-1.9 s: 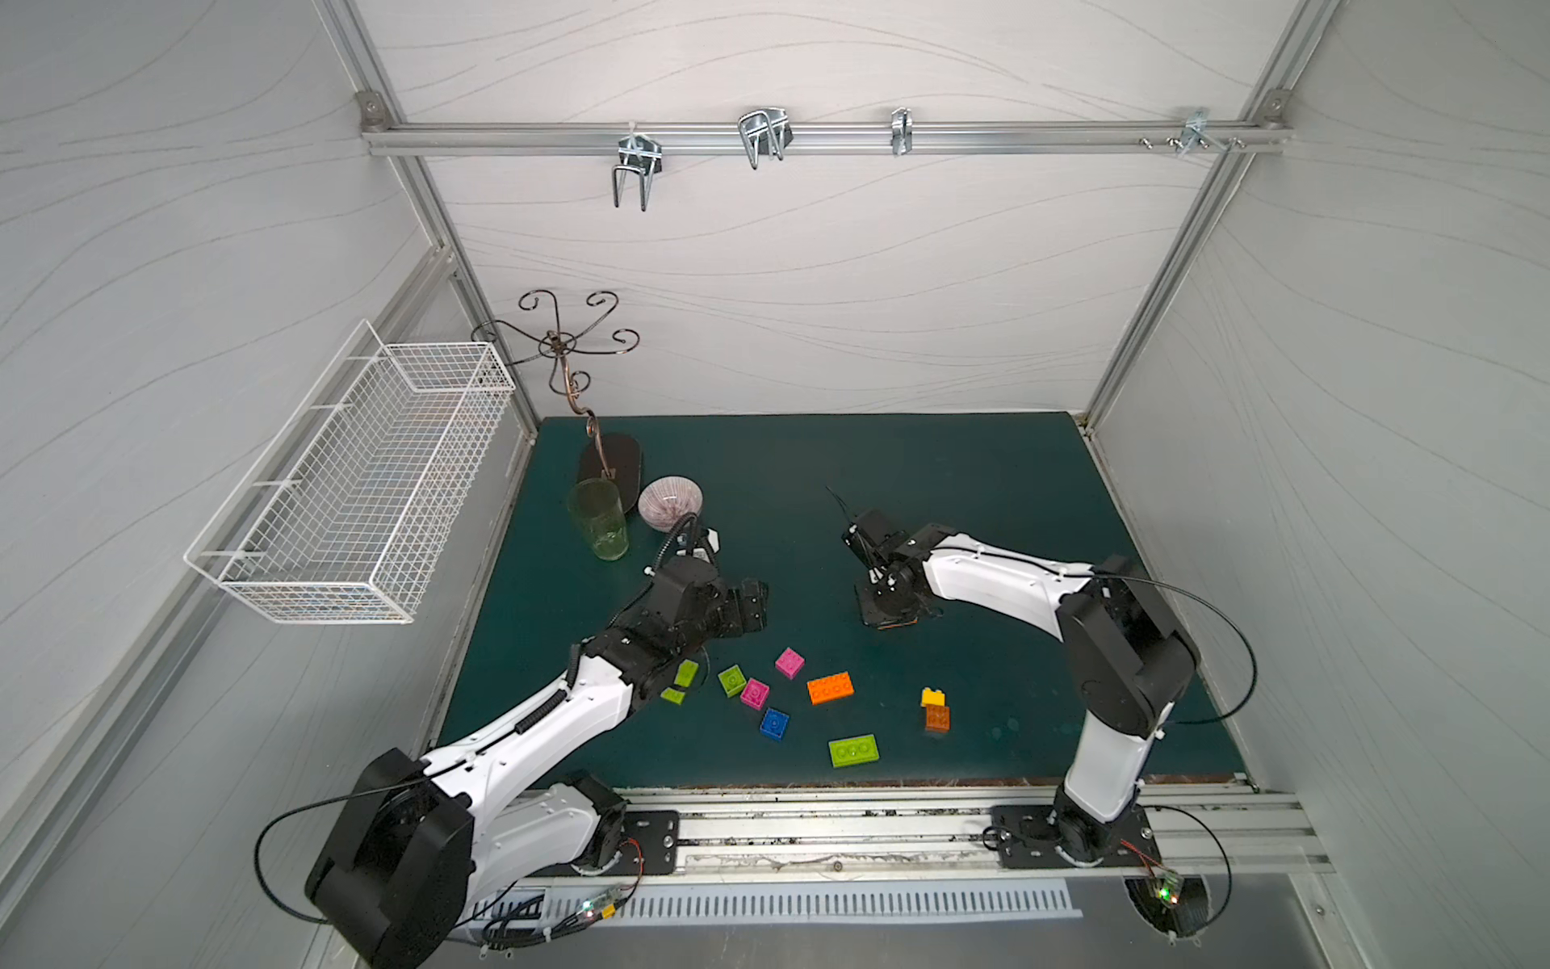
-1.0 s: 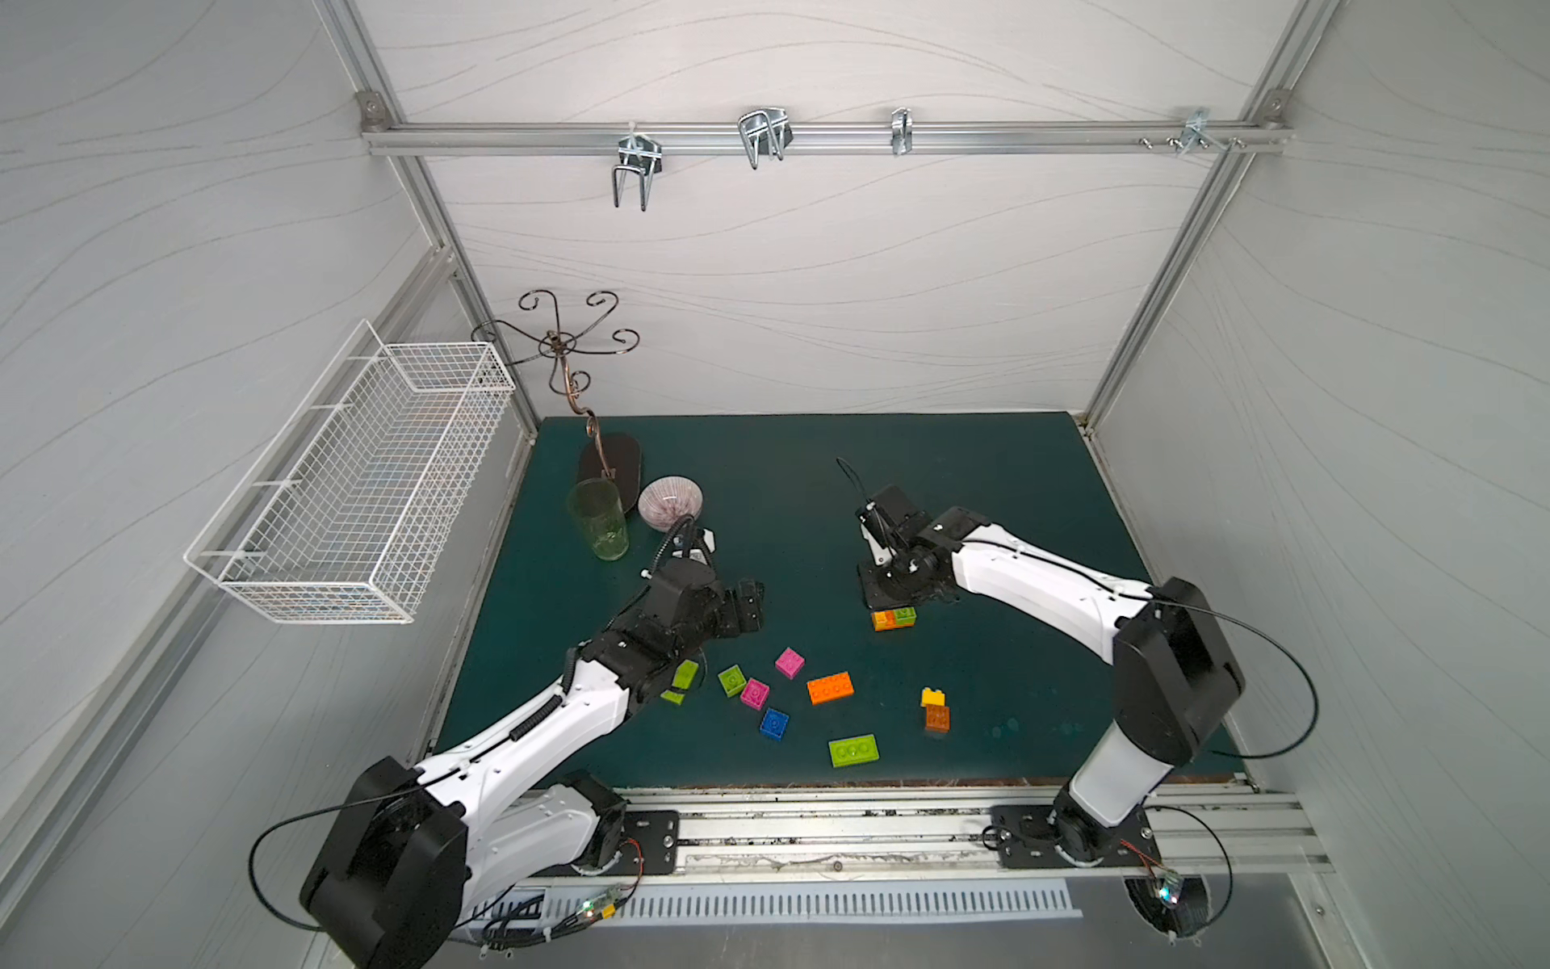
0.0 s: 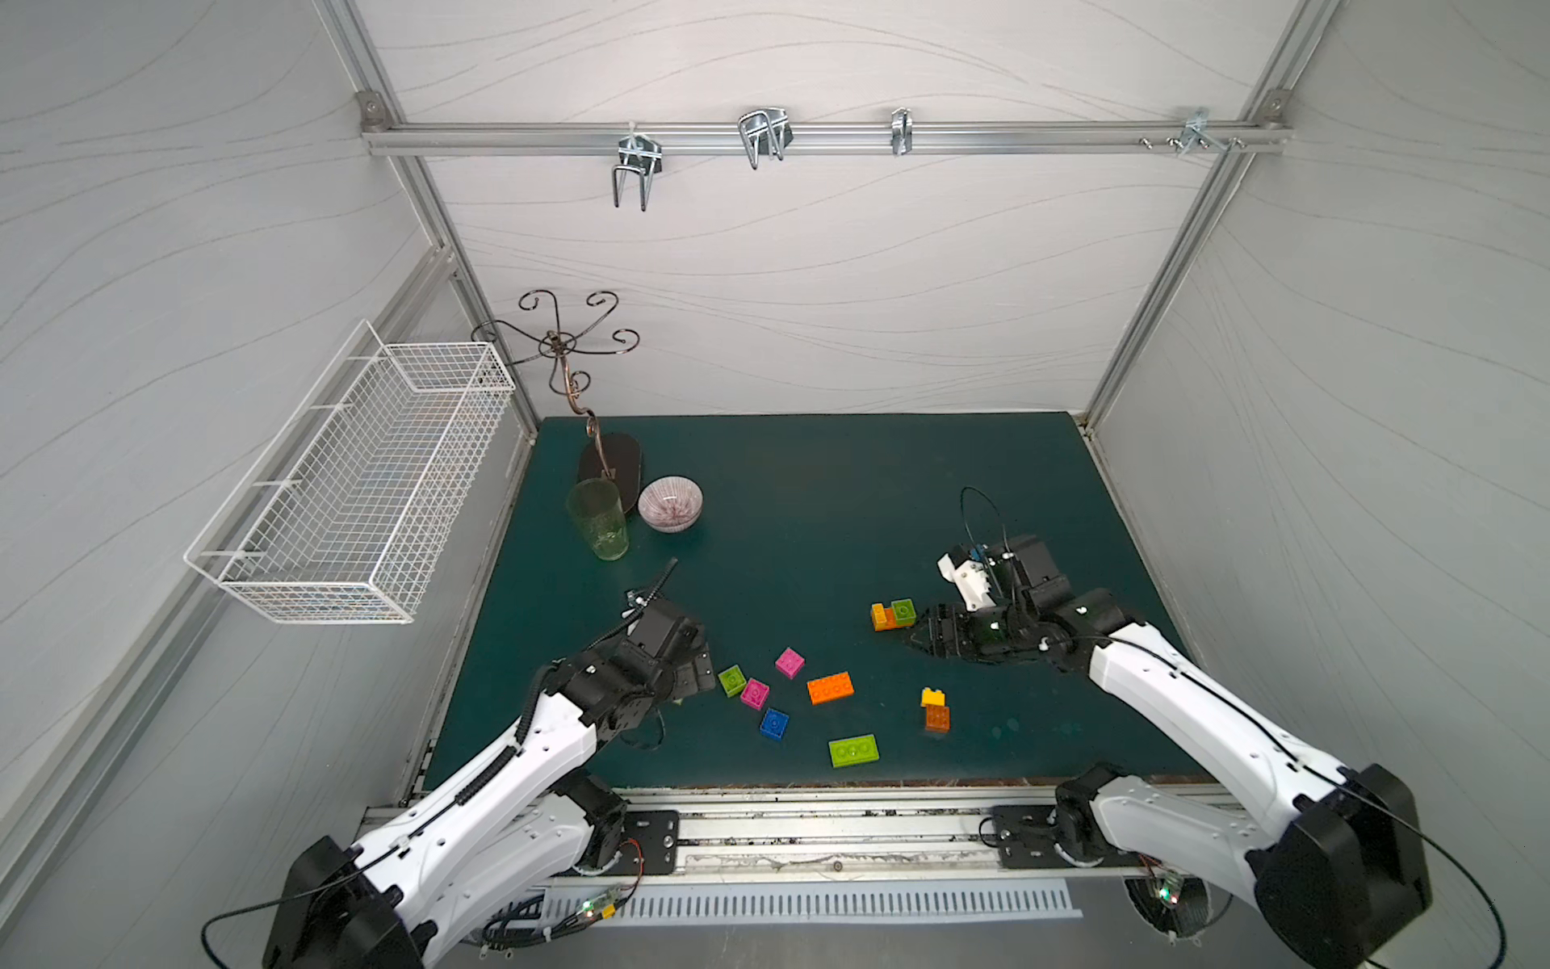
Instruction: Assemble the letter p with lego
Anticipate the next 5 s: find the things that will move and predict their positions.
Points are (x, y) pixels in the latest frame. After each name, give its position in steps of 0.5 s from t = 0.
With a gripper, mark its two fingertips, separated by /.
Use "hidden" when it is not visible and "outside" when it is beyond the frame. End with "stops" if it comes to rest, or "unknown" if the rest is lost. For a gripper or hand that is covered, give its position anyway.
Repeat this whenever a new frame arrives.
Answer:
long lime green lego brick: hidden hidden hidden (693, 686) (738, 629) (798, 591) (803, 587) (805, 587) (810, 592) (816, 611) (818, 619)
left gripper: (705, 652)/(712, 688) (702, 668)/(687, 704) (704, 672)/(687, 705) (702, 676)/(690, 700) (736, 619)/(735, 641) (797, 586)/(793, 599) (804, 585)/(799, 597) (806, 586)/(802, 598) stops
right gripper: (911, 640)/(920, 615) (929, 626)/(934, 604) (925, 625)/(930, 606) (918, 625)/(926, 606) (904, 625)/(912, 608) (851, 625)/(854, 613) (826, 624)/(831, 610) (807, 623)/(814, 608) (813, 628)/(820, 611) (821, 644)/(826, 630) (819, 641)/(824, 628)

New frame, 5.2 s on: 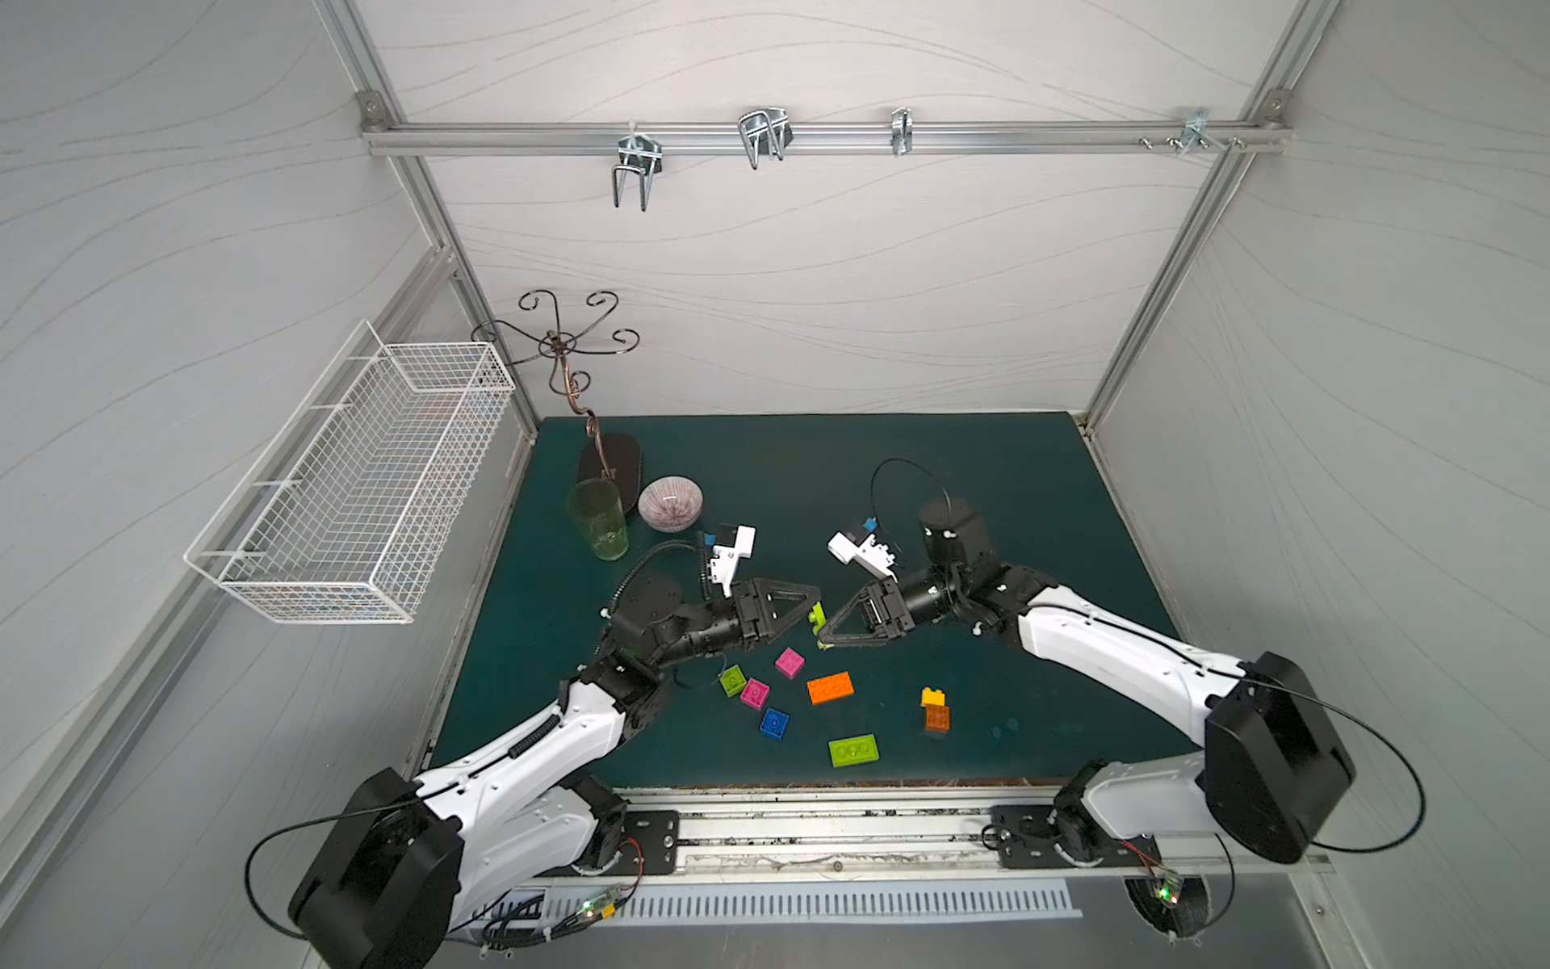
long lime green lego brick: (819, 623) (817, 627) (826, 620) (847, 598) (870, 584) (891, 595) (894, 608) stops
left gripper: (816, 589)/(809, 608) (813, 590)/(804, 611) (798, 596)/(791, 620) (769, 606)/(768, 634) (747, 610)/(748, 642) stops
right gripper: (819, 640)/(823, 627) (815, 633)/(820, 623) (826, 623)/(832, 612) (852, 609)/(860, 594) (879, 600)/(887, 582) (898, 609)/(901, 591) (902, 618)/(901, 601) stops

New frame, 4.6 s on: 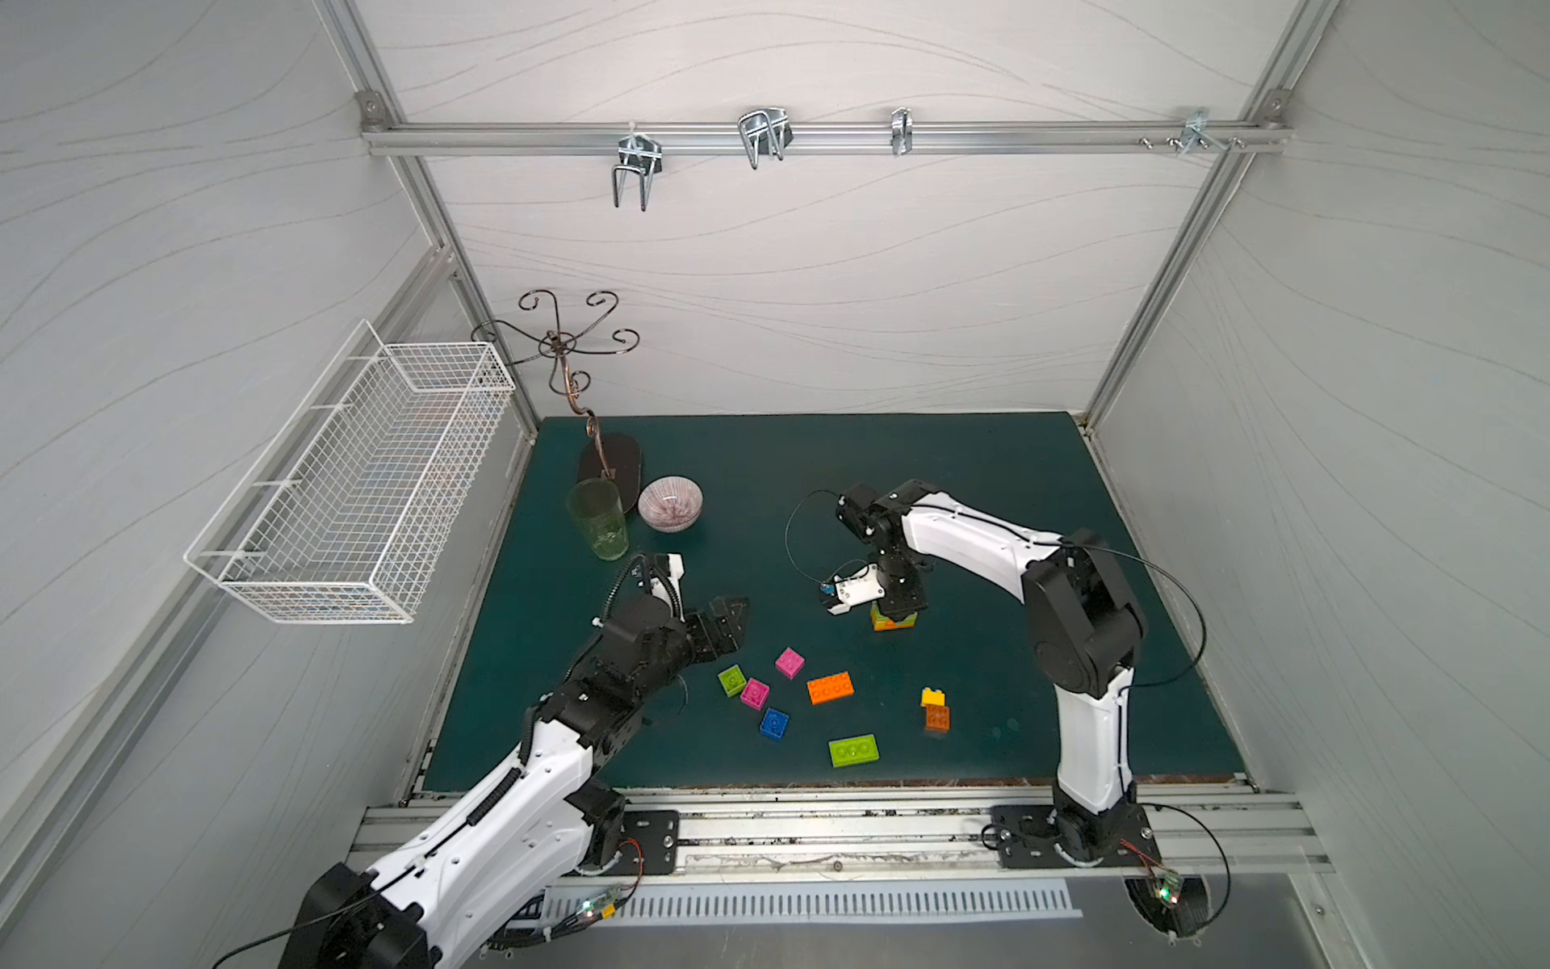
left gripper: (746, 601)/(744, 637) (746, 601)/(744, 637) (746, 601)/(744, 637) (746, 601)/(744, 637) (746, 601)/(744, 637) (746, 601)/(744, 637) (744, 603)/(744, 639) (746, 617)/(751, 653) (752, 652)/(741, 684) (747, 676)/(718, 699) (744, 678)/(718, 692)
right gripper: (896, 620)/(896, 603) (895, 622)/(895, 605) (891, 625)/(893, 607) (884, 616)/(898, 603) (883, 609)/(905, 611) (882, 610)/(902, 612) (897, 612)/(898, 603) (921, 627)/(901, 600) (928, 642)/(916, 616) stops

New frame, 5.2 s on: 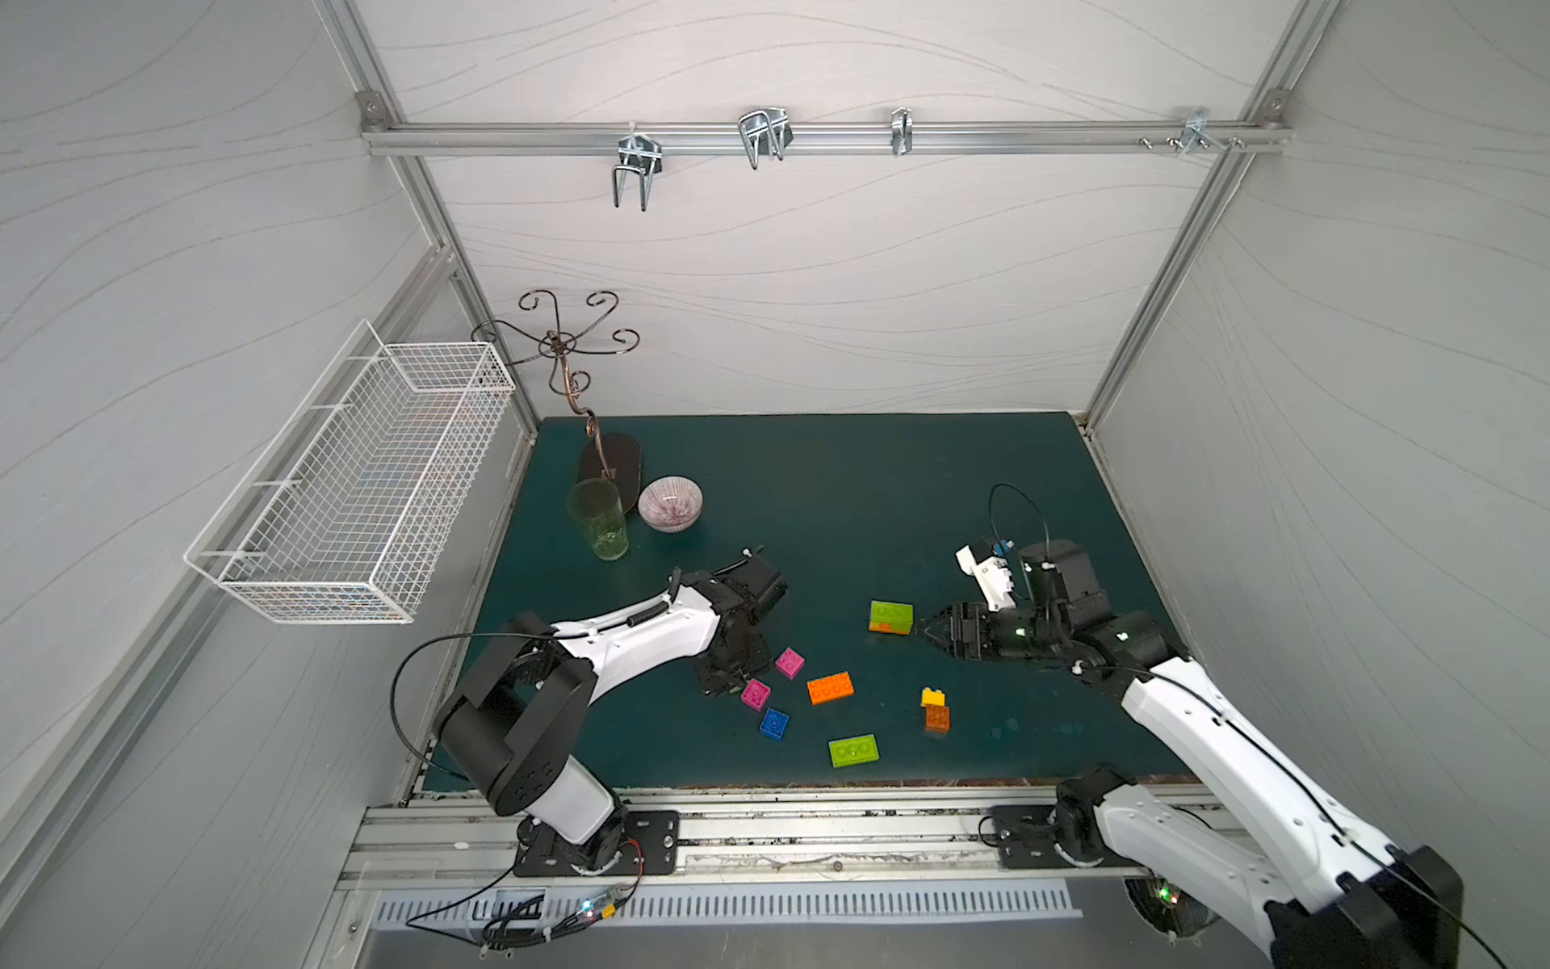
small green lego brick: (731, 681) (731, 678) (776, 648) (810, 626) (816, 630) hidden hidden hidden hidden (896, 584) (911, 581)
left gripper: (744, 678)/(719, 690) (744, 673)/(719, 686) (788, 643)/(764, 652) (822, 614)/(801, 626) (826, 591)/(819, 620) (748, 600)/(751, 631) (720, 593)/(729, 627) stops
right gripper: (928, 644)/(918, 623) (928, 644)/(918, 623) (925, 642)/(918, 621) (921, 633)/(913, 614) (913, 608)/(896, 589) (842, 632)/(832, 610) (817, 640)/(813, 619) (821, 638)/(817, 620) (823, 632)/(820, 617) (877, 609)/(874, 591) (917, 597)/(915, 580)

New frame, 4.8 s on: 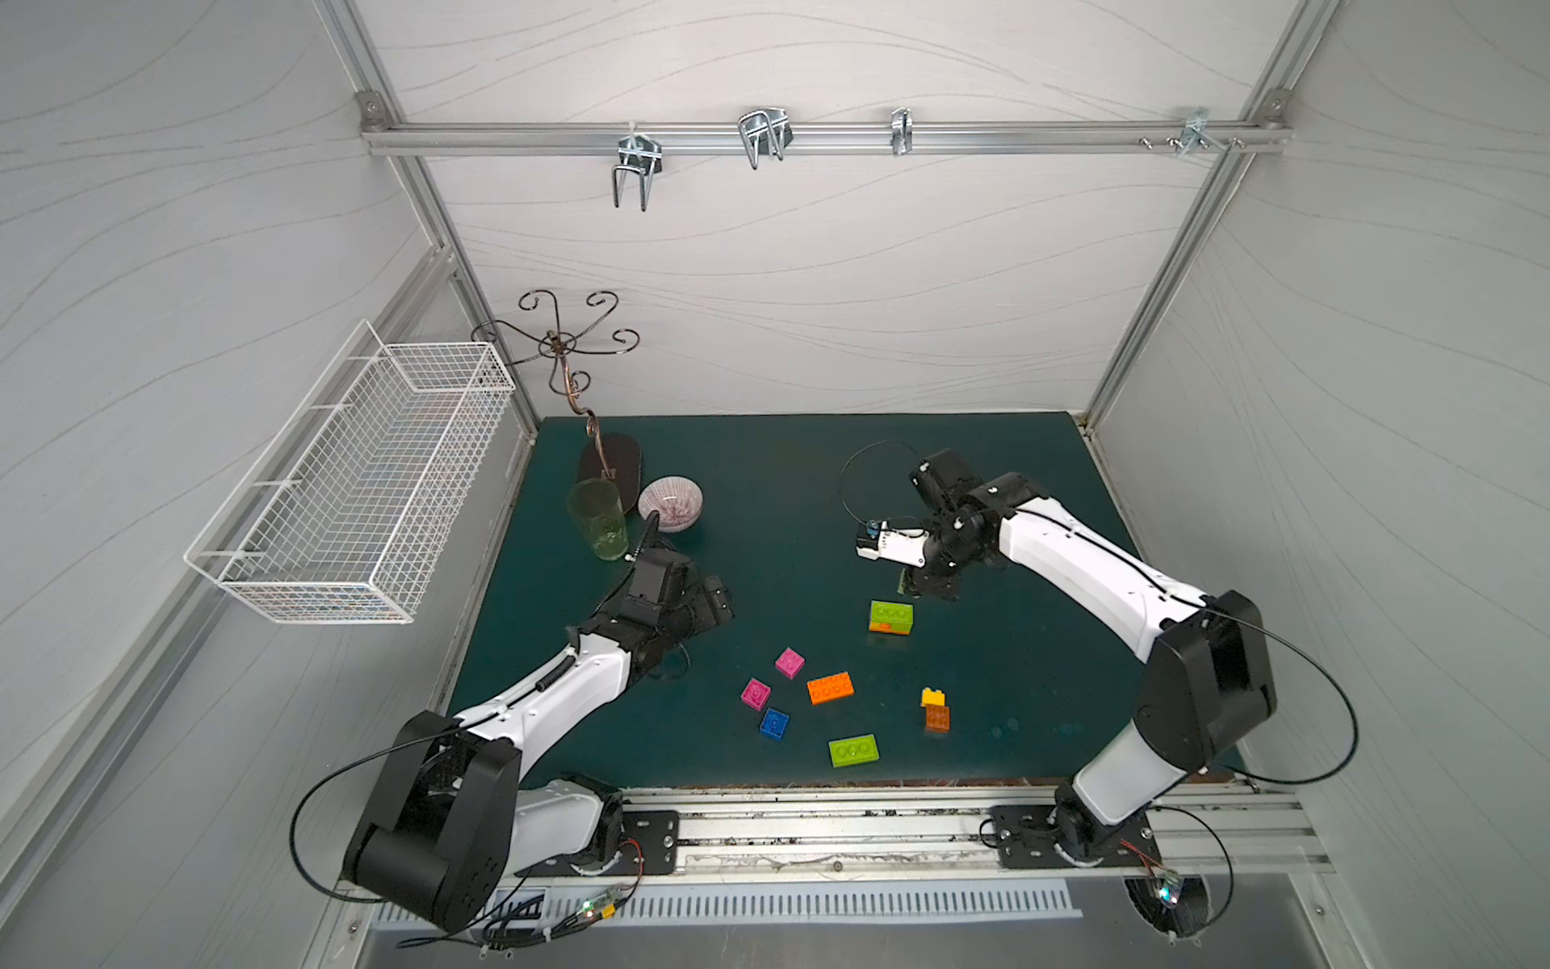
left gripper: (719, 586)/(729, 620) (720, 585)/(729, 618) (721, 583)/(729, 617) (722, 581)/(729, 615) (722, 581)/(730, 615) (722, 581)/(731, 615) (722, 581)/(731, 615) (734, 601)/(743, 637) (764, 661)/(768, 699) (789, 710)/(784, 743) (804, 721)/(793, 747)
right gripper: (918, 594)/(915, 577) (915, 601)/(915, 584) (913, 609)/(915, 592) (910, 616)/(915, 599) (909, 618)/(915, 601) (908, 620)/(915, 603) (904, 613)/(897, 595) (907, 618)/(891, 594) (921, 634)/(905, 605) stops

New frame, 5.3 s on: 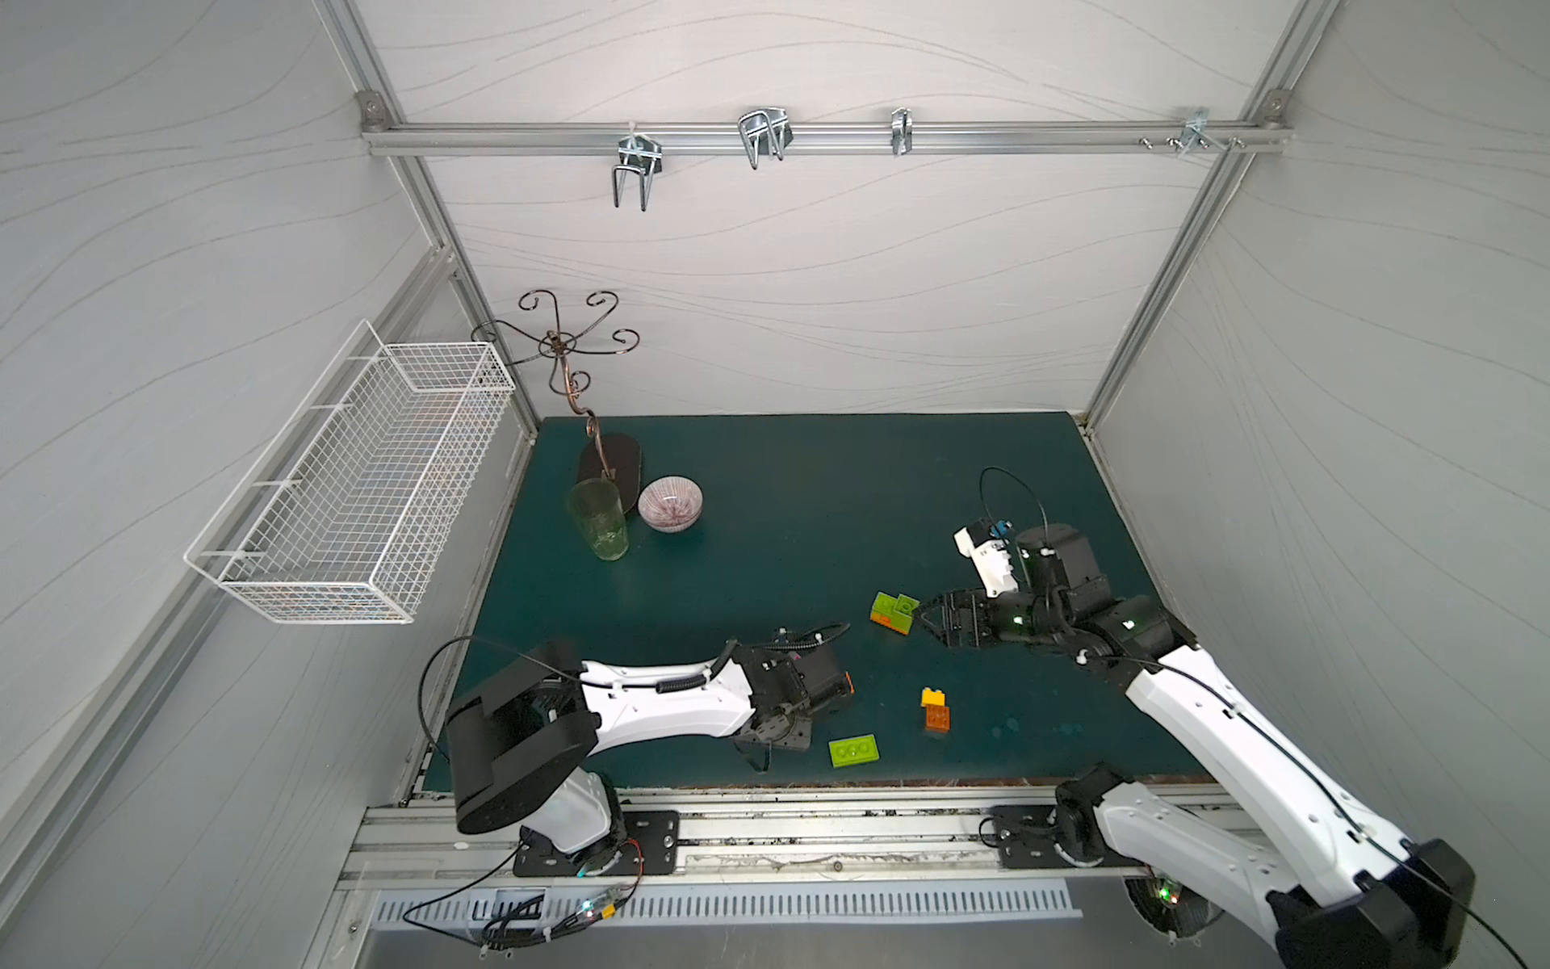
left gripper: (806, 722)/(794, 746) (820, 711)/(809, 739) (817, 696)/(809, 727) (748, 661)/(752, 694) (703, 640)/(712, 673) (700, 640)/(708, 672) (724, 631)/(732, 665) (773, 610)/(782, 652) stops
right gripper: (930, 640)/(915, 613) (929, 645)/(913, 621) (916, 660)/(898, 638) (857, 715)/(835, 690) (815, 747)/(793, 723) (811, 737)/(791, 718) (846, 694)/(826, 676) (915, 613)/(899, 596) stops

